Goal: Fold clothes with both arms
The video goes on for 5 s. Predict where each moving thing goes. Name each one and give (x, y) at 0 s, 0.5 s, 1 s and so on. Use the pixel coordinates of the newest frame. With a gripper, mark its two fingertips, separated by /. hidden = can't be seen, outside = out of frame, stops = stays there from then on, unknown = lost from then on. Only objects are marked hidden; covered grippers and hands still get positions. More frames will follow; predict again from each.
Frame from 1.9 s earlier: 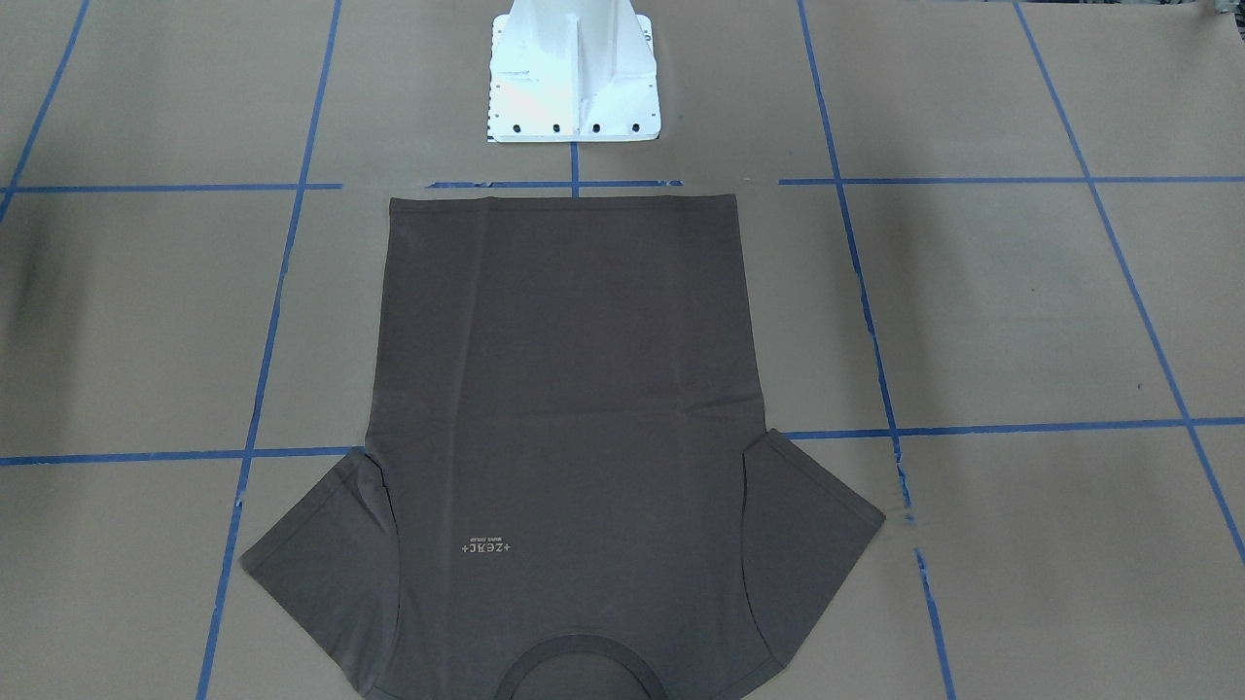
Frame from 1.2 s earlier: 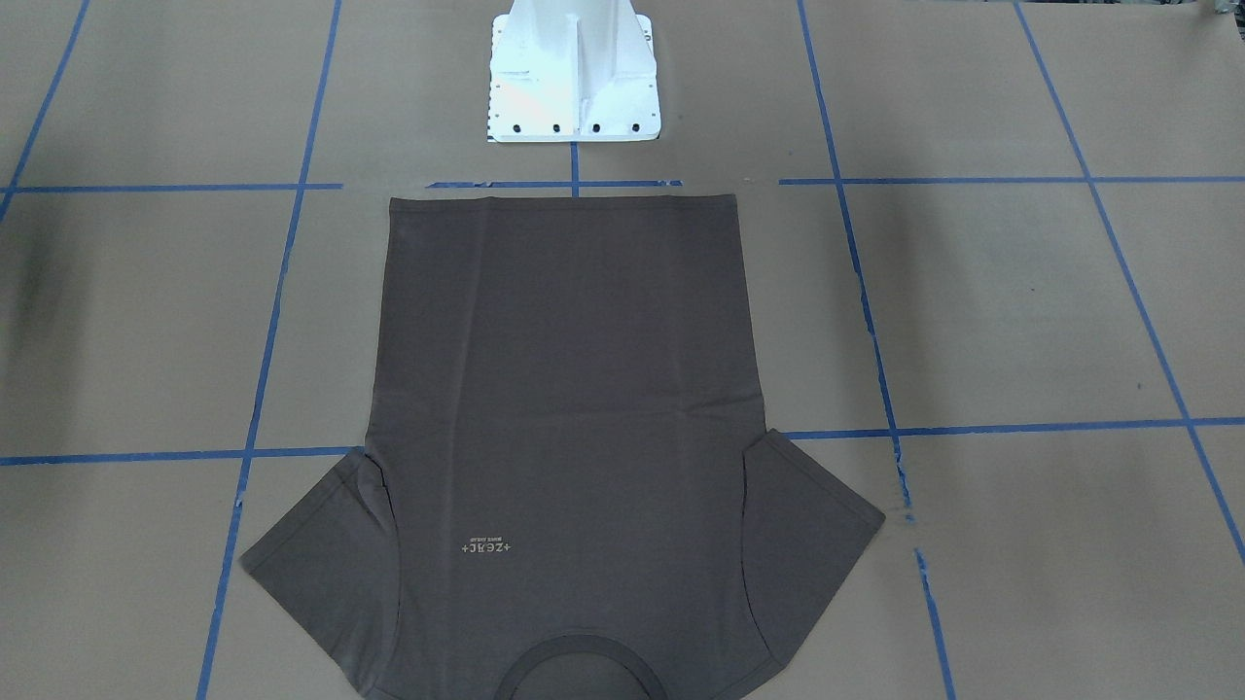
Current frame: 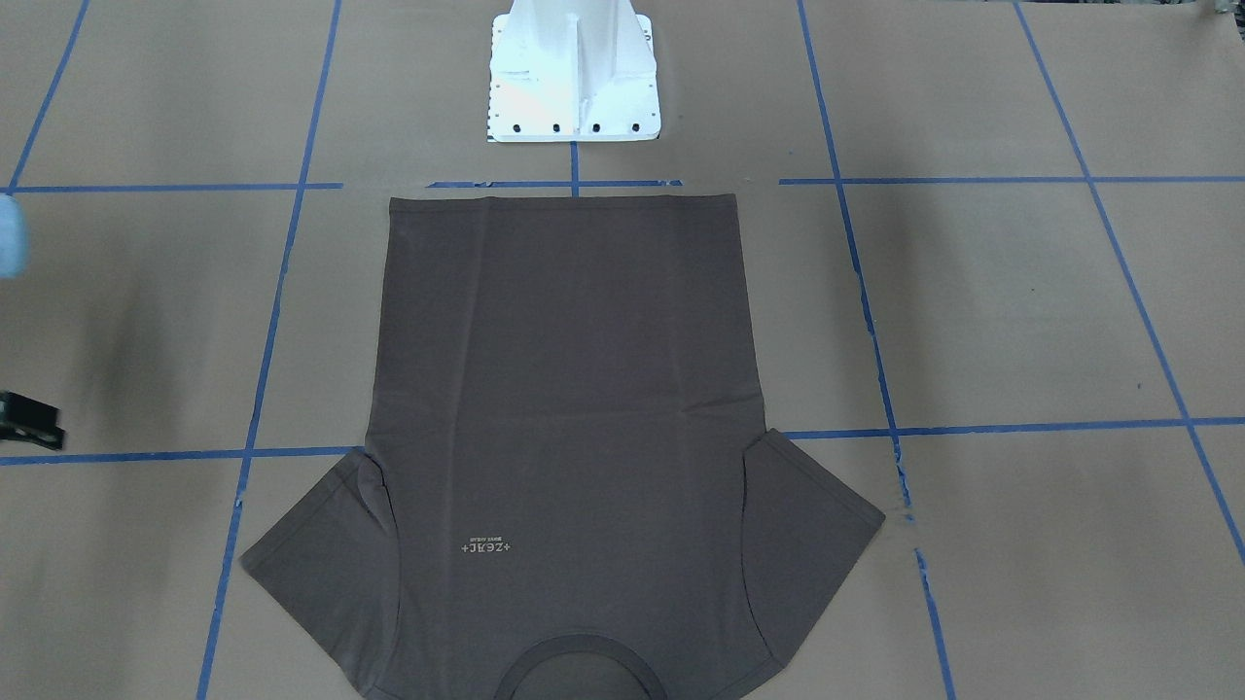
robot's left gripper: outside outside outside outside outside outside outside outside outside/(1191, 292) (1065, 380)/(997, 355) (950, 444)/(885, 433)
robot's right gripper: (147, 493)/(64, 496) (231, 553)/(161, 541) (261, 558)/(198, 547) (270, 563)/(220, 555) (259, 565)/(240, 562) (268, 566)/(267, 566) (378, 559)/(377, 559) (440, 560)/(438, 559) (475, 528)/(424, 524) (442, 453)/(371, 452) (355, 392)/(291, 389)

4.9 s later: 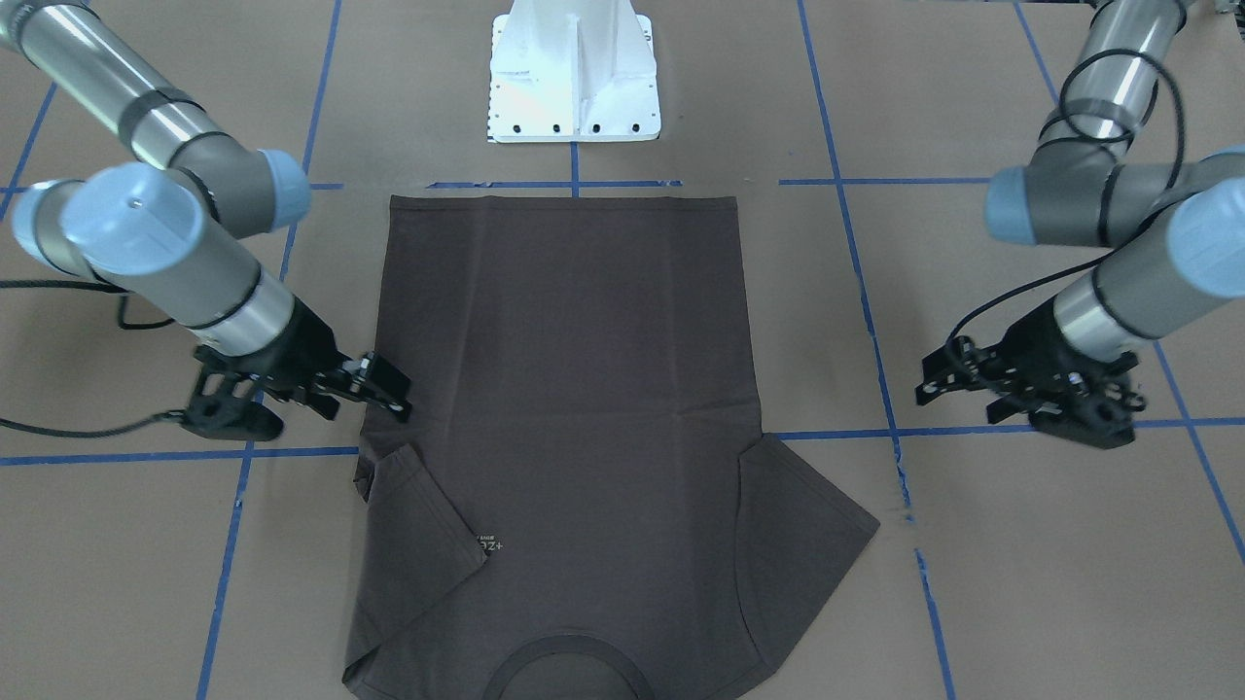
robot's left gripper: (956, 437)/(891, 425) (907, 485)/(847, 480) (905, 513)/(850, 511) (901, 528)/(852, 527) (893, 524)/(846, 524) (880, 523)/(849, 522) (845, 526)/(843, 526) (780, 515)/(778, 515) (724, 502)/(722, 502) (722, 517)/(721, 518) (720, 530)/(718, 530)
robot's right gripper: (363, 396)/(298, 393) (327, 386)/(264, 382) stops

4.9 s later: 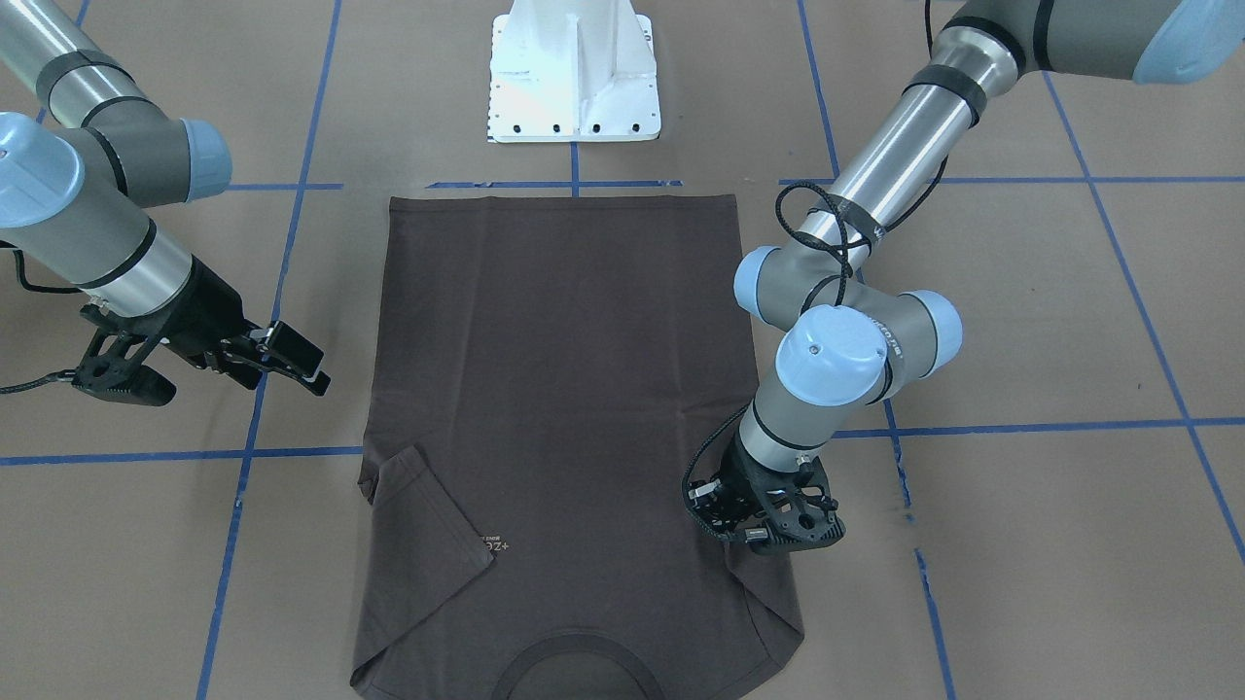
robot's left gripper: (721, 530)/(719, 530) (728, 508)/(682, 510) (745, 414)/(693, 406) (757, 376)/(704, 365) (754, 372)/(701, 360) (756, 372)/(703, 361) (755, 372)/(702, 360) (754, 371)/(700, 360) (741, 341)/(689, 330) (738, 254)/(689, 251) (741, 206)/(686, 215)
robot's right gripper: (321, 391)/(258, 386) (336, 383)/(273, 377) (378, 319)/(322, 309) (416, 248)/(370, 235) (435, 215)/(395, 199) (432, 214)/(394, 197) (416, 218)/(382, 201) (403, 216)/(391, 209) (399, 207)/(397, 207) stops

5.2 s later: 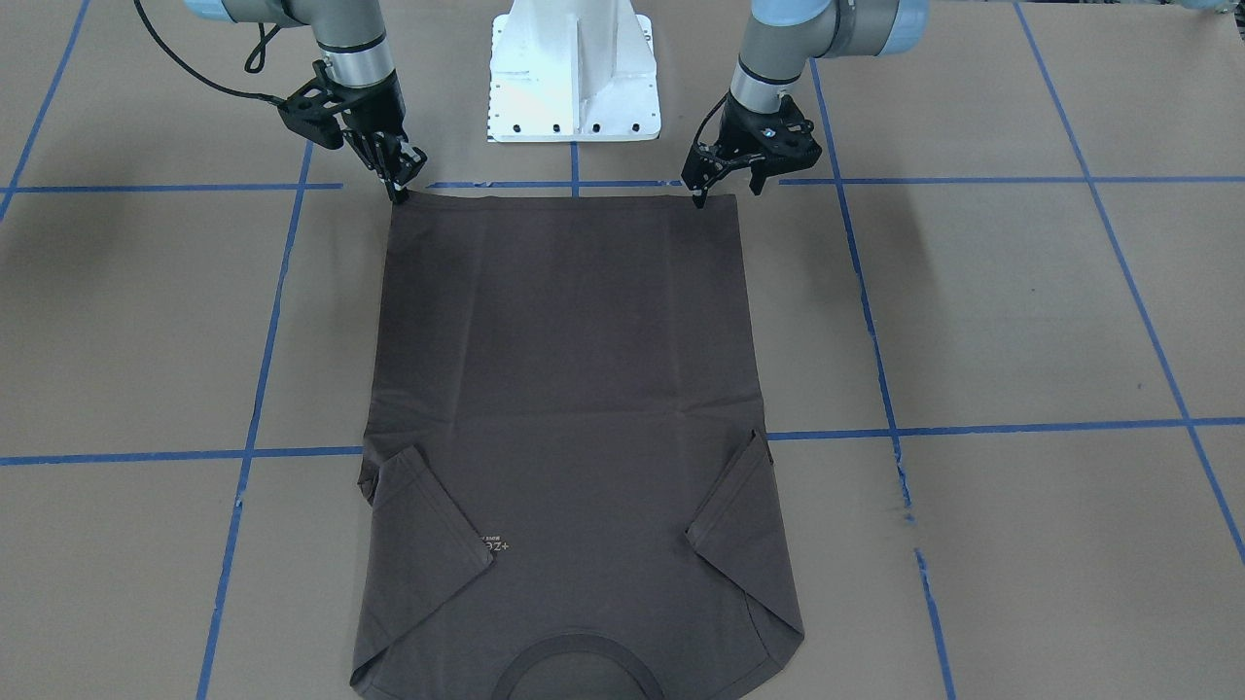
dark brown T-shirt: (570, 457) (570, 457) (570, 457) (570, 457) (570, 457) (570, 456) (570, 455) (571, 454) (572, 453) (573, 465) (574, 489)
robot's left gripper: (748, 197)/(696, 209) (749, 189)/(699, 202) (745, 191)/(700, 204) (741, 195)/(702, 206) (733, 200)/(711, 206) (716, 199)/(716, 199) (714, 172)/(713, 173) (718, 131)/(717, 131) (716, 167)/(716, 167) (732, 275)/(731, 276) (772, 415)/(771, 416)
robot's right gripper: (400, 205)/(398, 204) (399, 205)/(398, 204) (399, 205)/(398, 205) (399, 205)/(397, 205) (398, 206)/(397, 205) (398, 204)/(397, 204) (390, 187)/(389, 186) (379, 158)/(378, 158) (375, 196)/(374, 195) (366, 313)/(364, 312) (341, 463)/(340, 462)

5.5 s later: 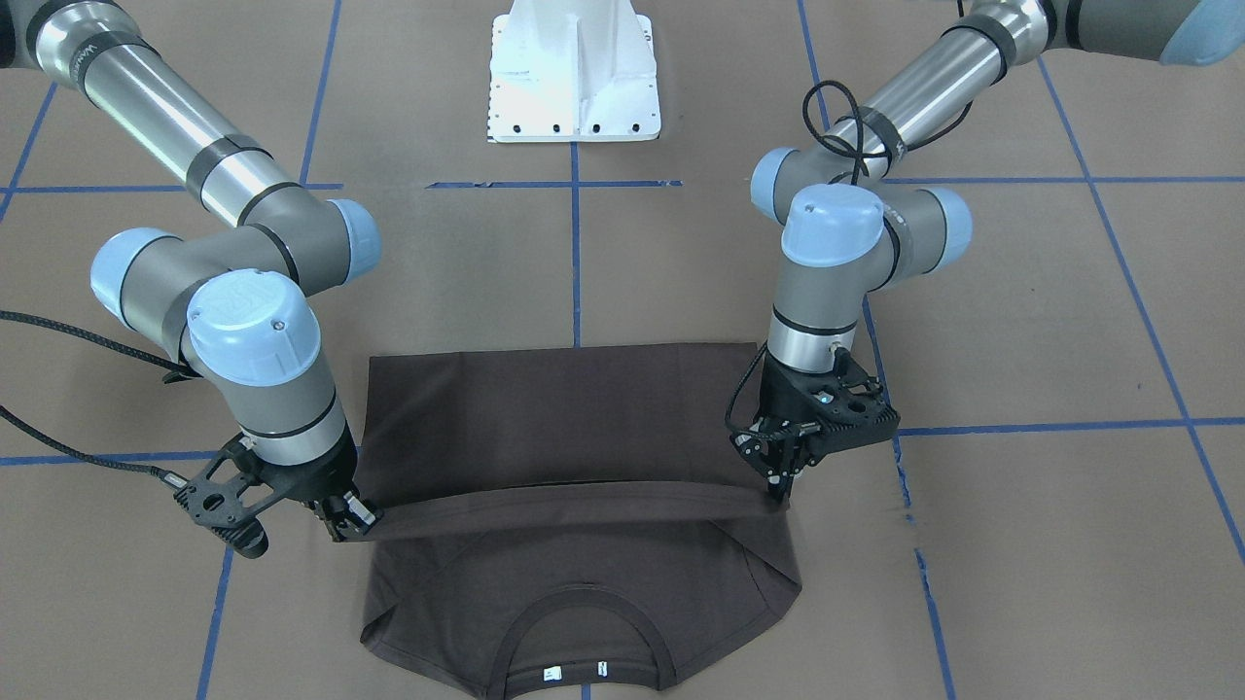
robot's left gripper: (779, 493)/(778, 493) (802, 534)/(801, 534) (806, 543)/(805, 543) (808, 543)/(807, 543) (827, 535)/(803, 541) (817, 519)/(785, 525) (808, 515)/(777, 519) stops
robot's right gripper: (342, 539)/(340, 538) (348, 564)/(347, 563) (352, 574)/(351, 573) (358, 588)/(356, 587) (379, 594)/(349, 572) (391, 475)/(352, 449) (398, 375)/(361, 348) (401, 391)/(368, 363) (399, 397)/(367, 370) (387, 389)/(381, 384) (396, 366)/(395, 366)

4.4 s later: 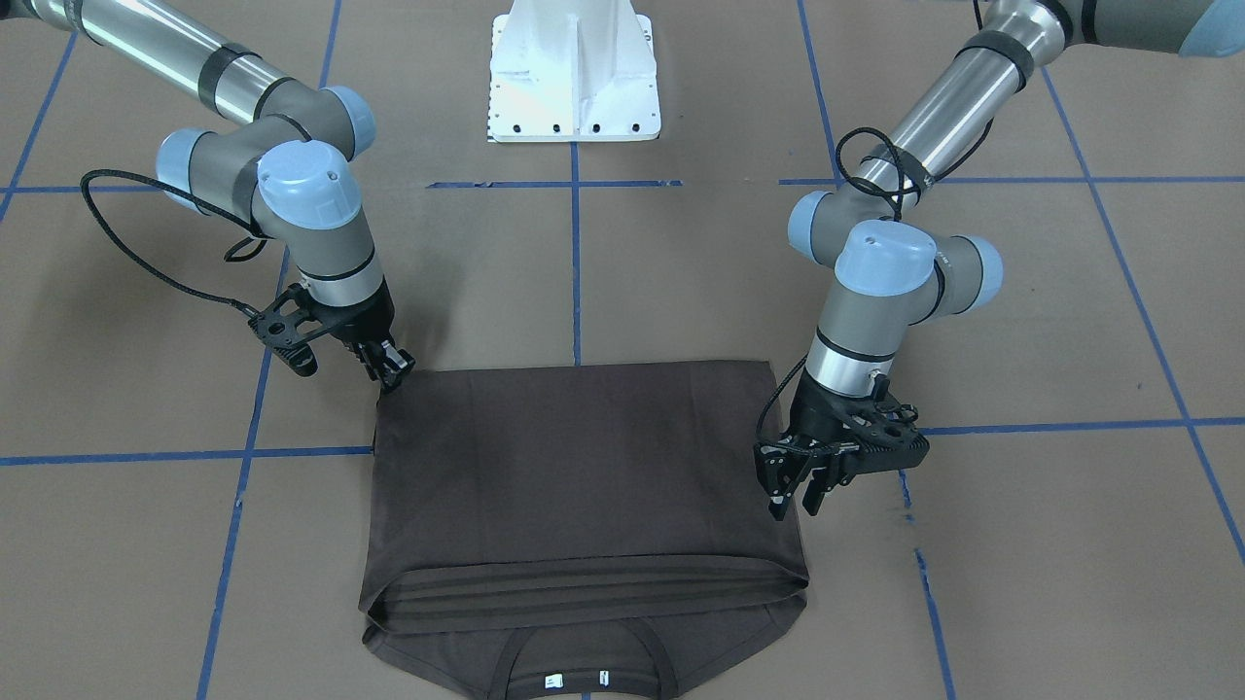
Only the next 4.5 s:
dark brown T-shirt: (582, 523) (582, 523) (540, 436) (493, 340) (480, 299) stops
robot's left gripper: (808, 513)/(777, 517) (807, 512)/(776, 517) (803, 509)/(771, 513) (771, 466)/(741, 468) (727, 362)/(699, 363) (706, 288)/(678, 292) (702, 283)/(674, 289) (693, 279)/(668, 285) (689, 283)/(669, 288) (695, 290)/(679, 295)
robot's right gripper: (390, 391)/(378, 381) (393, 379)/(393, 378) (402, 218)/(402, 218) (420, 85)/(408, 80) (439, 109)/(390, 89) (405, 189)/(357, 163) (400, 213)/(352, 186) stops

